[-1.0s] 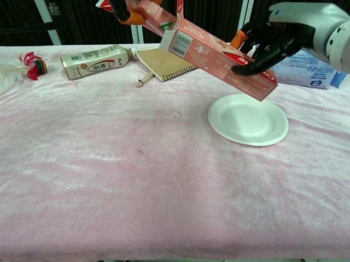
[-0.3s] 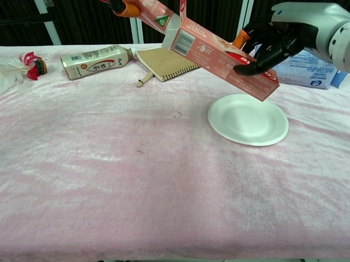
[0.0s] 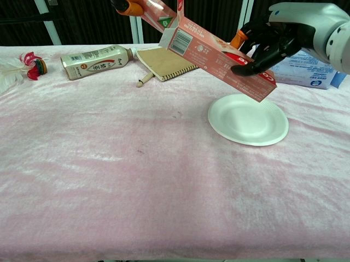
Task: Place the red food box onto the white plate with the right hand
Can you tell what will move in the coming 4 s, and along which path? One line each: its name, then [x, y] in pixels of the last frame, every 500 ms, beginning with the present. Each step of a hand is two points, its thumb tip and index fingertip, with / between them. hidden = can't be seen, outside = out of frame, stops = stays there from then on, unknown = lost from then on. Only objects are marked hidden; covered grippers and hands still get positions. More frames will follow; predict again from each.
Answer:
red Colgate toothpaste box: [221, 59] [220, 56] [220, 39] [232, 26] [257, 7] [268, 29] [279, 83] [277, 110] [263, 118]
pink toothpaste tube: [159, 15] [167, 15] hidden hidden hidden hidden hidden hidden hidden
left robot hand: [141, 11]/[156, 0] [145, 8]/[161, 0] outside outside outside [0, 41]/[50, 41] outside outside outside
right robot hand: [232, 69]/[232, 46] [231, 67]/[231, 43] [231, 54]/[234, 31] [238, 35]/[245, 19] [259, 9]/[267, 3] [275, 39]/[282, 21] [285, 94]/[288, 71] [282, 120]/[283, 98] [277, 127]/[275, 74]

